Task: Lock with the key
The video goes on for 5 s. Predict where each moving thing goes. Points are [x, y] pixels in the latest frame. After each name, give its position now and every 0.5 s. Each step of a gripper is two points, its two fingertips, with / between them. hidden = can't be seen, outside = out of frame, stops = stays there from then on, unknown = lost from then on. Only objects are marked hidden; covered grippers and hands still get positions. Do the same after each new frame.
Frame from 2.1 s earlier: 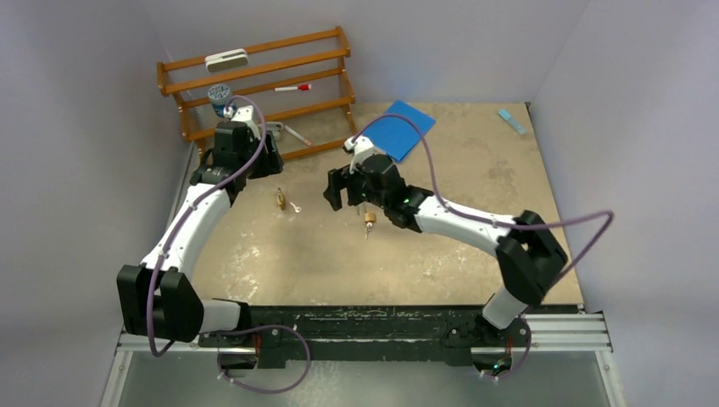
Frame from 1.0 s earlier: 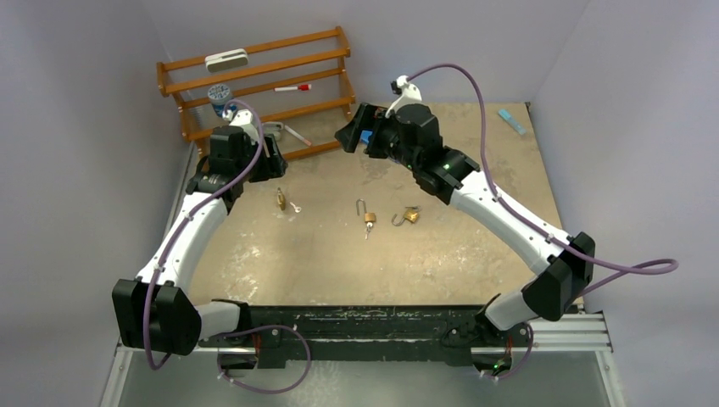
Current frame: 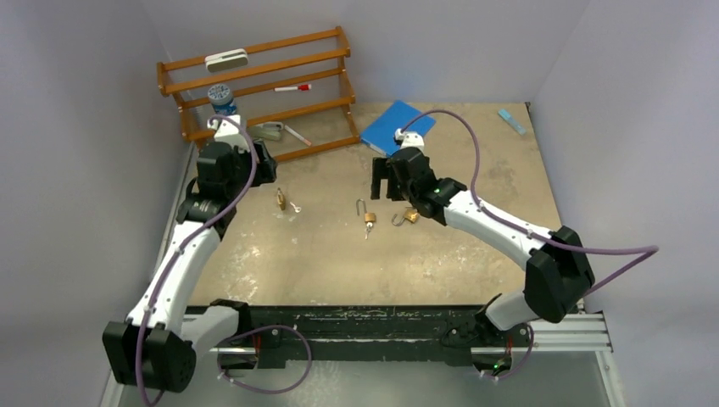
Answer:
long-shackle brass padlock: [366, 214] [366, 214] [366, 214] [366, 214] [366, 214] [364, 216] [361, 218] [356, 199] [350, 196] [344, 201] [344, 204]
small silver keys: [367, 230] [367, 230] [367, 230] [366, 231] [366, 232] [366, 233] [366, 234] [369, 214] [367, 209] [363, 212] [363, 214]
robot's left gripper: [252, 163]/[275, 162] [223, 156]/[248, 152] [248, 146]/[272, 150] [234, 147]/[261, 147] [228, 149]/[256, 147] [227, 149]/[255, 147] [229, 144]/[261, 139] [298, 151]/[316, 163] [325, 176]/[331, 195] [331, 189]/[334, 204] [332, 196]/[333, 197]
robot's right gripper: [374, 186]/[405, 184] [371, 211]/[396, 206] [362, 214]/[381, 210] [359, 216]/[373, 213] [359, 218]/[374, 214] [363, 218]/[374, 216] [365, 222]/[369, 221] [362, 193]/[366, 188] [352, 201]/[353, 195] stops

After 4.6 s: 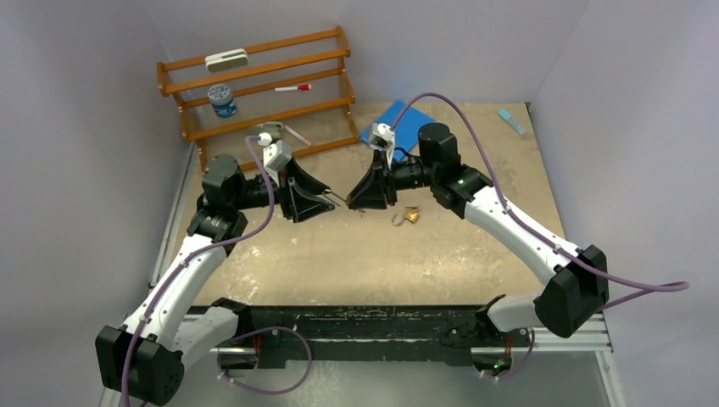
long-shackle brass padlock: [343, 202] [345, 205] [341, 213] [335, 220] [338, 199] [344, 154] [346, 148] [346, 150] [346, 153] [347, 156] [349, 160]
small silver keys: [362, 212] [363, 215] [358, 223] [348, 233] [351, 212] [361, 162] [363, 158] [363, 159] [363, 163] [364, 170] [369, 173]
robot's left gripper: [331, 189]/[334, 204] [333, 196]/[333, 198] [333, 203]/[333, 205] [328, 216]/[328, 218] [329, 198]/[329, 200] [330, 145]/[330, 147] [329, 139]/[329, 141] [330, 142]/[331, 144] [330, 143]/[331, 145] [331, 146]/[331, 148] [333, 156]/[336, 174]
robot's right gripper: [349, 202]/[349, 196] [349, 205]/[349, 199] [357, 214]/[358, 181] [355, 214]/[356, 180] [351, 212]/[354, 177] [348, 207]/[349, 172] [345, 187]/[349, 155] [347, 172]/[350, 138] [343, 162]/[342, 138] [340, 154]/[340, 151] [343, 164]/[342, 161]

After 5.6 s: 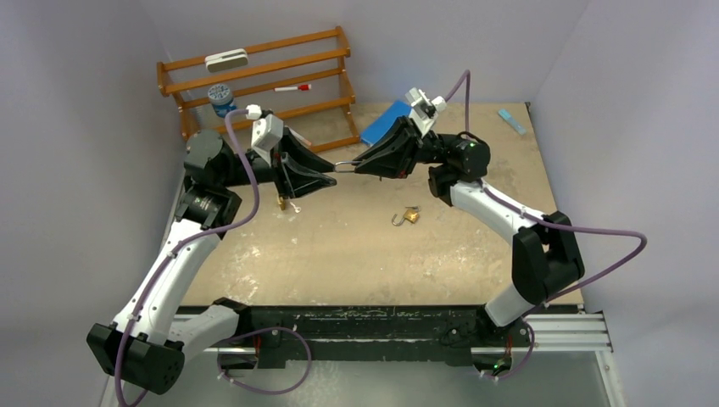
long-shackle brass padlock: [356, 166] [353, 167] [353, 166] [352, 164] [350, 158] [347, 152] [347, 152] [350, 159] [351, 161] [349, 157] [347, 151]
small silver keys: [381, 175] [378, 176] [376, 175] [376, 173] [373, 167] [370, 161] [369, 162] [372, 169] [374, 172] [370, 166] [366, 156]
robot's left gripper: [335, 167]/[336, 179] [336, 161]/[337, 169] [337, 162]/[338, 166] [338, 164]/[338, 165] [338, 157]/[338, 159] [338, 150]/[338, 151] [337, 149]/[337, 150] [338, 158]/[339, 160] [336, 157]/[337, 158] [331, 150]/[332, 151] [329, 146]/[330, 148]
robot's right gripper: [354, 165]/[353, 163] [351, 167]/[350, 164] [351, 165]/[350, 163] [350, 165]/[349, 162] [346, 158]/[345, 155] [341, 152]/[339, 150] [341, 153]/[339, 150] [347, 163]/[346, 161] [348, 161]/[347, 159] [349, 165]/[347, 151] [358, 166]/[355, 145]

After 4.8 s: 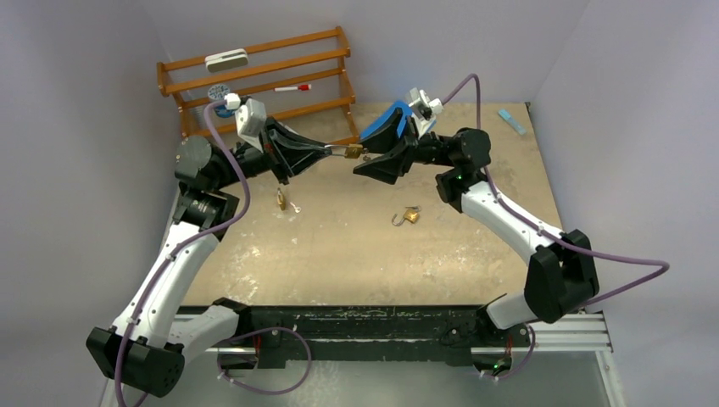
long-shackle brass padlock: [347, 151] [347, 152] [344, 150] [331, 147] [307, 151] [294, 180] [302, 196] [309, 203] stops
small silver keys: [366, 156] [366, 156] [371, 157] [383, 159] [386, 157] [349, 182] hidden hidden hidden hidden hidden
robot's left gripper: [330, 146]/[330, 148] [329, 147]/[330, 148] [327, 146]/[328, 147] [318, 140]/[318, 141] [297, 145]/[298, 146] [287, 175]/[288, 175] [299, 190]/[301, 190] [305, 196]/[306, 196] stops
robot's right gripper: [354, 167]/[351, 147] [358, 165]/[356, 147] [357, 159]/[357, 159] [379, 163]/[379, 163] [389, 154]/[389, 154] [346, 188]/[347, 188] [321, 200]/[322, 200] [319, 208]/[319, 208] [321, 206]/[321, 206] stops

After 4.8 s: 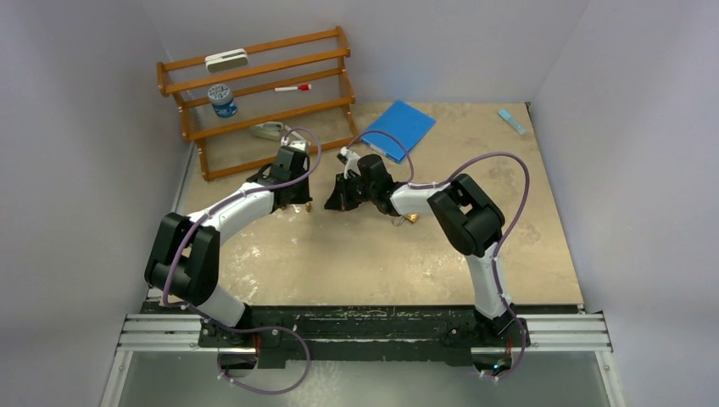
brass padlock: [408, 217] [408, 217] [408, 217] [408, 217] [408, 217] [408, 217] [408, 217] [407, 217] [402, 203] [388, 186] [376, 178]
robot's left gripper: [304, 196]/[305, 196] [302, 196]/[307, 196] [298, 186]/[308, 186] [297, 172]/[311, 172] [298, 169]/[313, 169] [301, 170]/[315, 170] [302, 171]/[316, 171] [302, 171]/[316, 171] [303, 169]/[317, 170] [332, 174]/[345, 182] [358, 193]/[369, 205]
robot's right gripper: [326, 206]/[326, 206] [322, 208]/[326, 207] [327, 212]/[334, 209] [374, 179]/[404, 178] [402, 201]/[429, 214] [408, 203]/[428, 215] [405, 206]/[422, 216] [409, 212]/[418, 217] [402, 204]/[412, 209] [390, 176]/[400, 181] [375, 168]/[385, 172]

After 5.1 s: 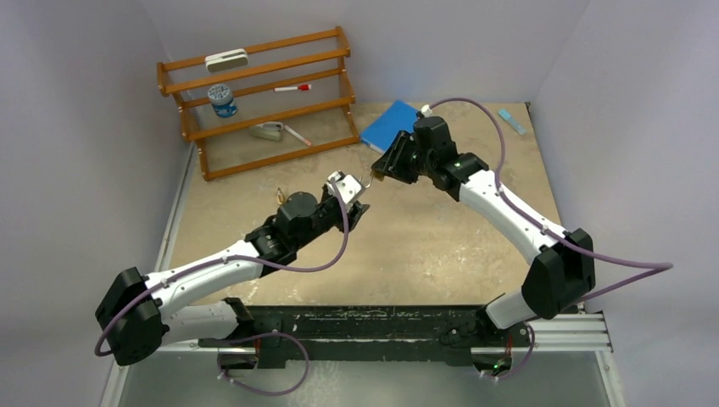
brass padlock: [374, 178] [373, 178] [372, 178] [372, 178] [371, 168] [381, 161] [379, 175] [378, 180] stops
keys on a ring: hidden hidden hidden hidden hidden [393, 162] [393, 176] [395, 182] [394, 181] [394, 186] [394, 189]
robot's left gripper: [357, 192]/[369, 204] [360, 182]/[372, 194] [363, 187]/[369, 193] [367, 184]/[368, 186] [364, 174]/[365, 175] [371, 164]/[371, 166] [367, 183]/[368, 185] [365, 182]/[366, 184] stops
robot's right gripper: [375, 166]/[385, 171] [373, 165]/[383, 170] [372, 166]/[382, 171] [371, 167]/[381, 172] [365, 160]/[390, 165] [391, 181]/[409, 150] [387, 198]/[393, 161] [383, 197]/[384, 165] [383, 191]/[381, 166] [381, 181]/[380, 173] [380, 175]/[380, 174]

